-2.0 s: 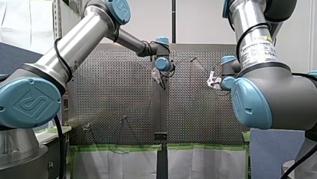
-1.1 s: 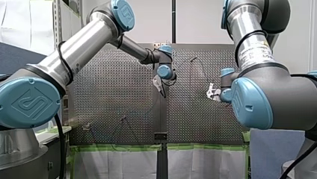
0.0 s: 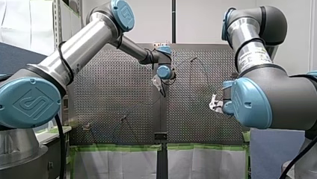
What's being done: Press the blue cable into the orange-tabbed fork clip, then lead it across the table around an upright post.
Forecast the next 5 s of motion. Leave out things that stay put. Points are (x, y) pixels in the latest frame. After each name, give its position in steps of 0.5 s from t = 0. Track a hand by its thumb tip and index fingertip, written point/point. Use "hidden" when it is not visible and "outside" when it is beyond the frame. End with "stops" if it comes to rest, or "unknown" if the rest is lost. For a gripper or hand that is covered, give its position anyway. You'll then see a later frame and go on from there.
blue cable: (156, 101) (157, 96) (159, 93) (160, 92) (161, 91) (162, 90) stops
robot's left gripper: (172, 75) (173, 75) (173, 75) (173, 75) (173, 75) (173, 75) (173, 75) (173, 75) (171, 74) (168, 76) (167, 80)
robot's right gripper: (224, 108) (229, 116) (233, 122) (237, 129) (241, 133) (242, 135) (244, 133) (244, 136) stops

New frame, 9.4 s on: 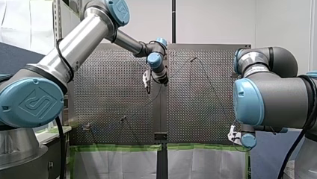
blue cable: (162, 87) (162, 87) (162, 87) (163, 94) (157, 124) (144, 161) (157, 162) (157, 161) (151, 159) (155, 159) (155, 158)
human hand: outside (213, 55)/(211, 53) (207, 57)/(205, 55) (202, 60)/(200, 58) outside outside outside outside outside outside outside

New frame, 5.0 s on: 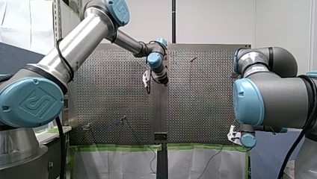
blue cable: (155, 158) (150, 161) (150, 161) (150, 161) (150, 161) (150, 161) (151, 159) (151, 158) stops
robot's left gripper: (165, 82) (165, 82) (168, 82) (166, 81) (169, 71) (168, 75) (168, 82) (169, 82) (170, 82) (169, 79) (173, 57)
robot's right gripper: (244, 139) (239, 151) (239, 156) (239, 156) (238, 155) (236, 145) (227, 126) (222, 111) (223, 102) (222, 89) (227, 104)

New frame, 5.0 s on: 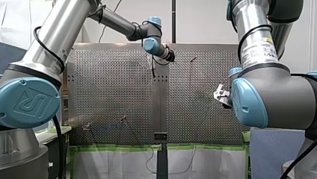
robot's left gripper: (173, 57) (178, 53) (185, 59) (187, 52) (186, 52) (182, 52) (180, 47) (177, 48) (177, 48) (183, 46) (187, 47)
robot's right gripper: (227, 104) (228, 112) (227, 112) (227, 112) (227, 112) (227, 112) (227, 113) (227, 113) (227, 113) (227, 106) (225, 92)

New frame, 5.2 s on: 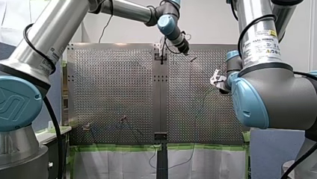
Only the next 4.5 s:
blue cable: (155, 155) (158, 152) (159, 150) (162, 150) (165, 150) (168, 149) (168, 148) (168, 145) stops
robot's left gripper: (187, 50) (184, 53) (182, 54) (182, 54) (188, 53) (191, 51) (192, 52) (191, 52) (188, 60) (182, 60)
robot's right gripper: (224, 90) (223, 78) (220, 69) (218, 55) (216, 53) (213, 50) (210, 49) (205, 48) stops

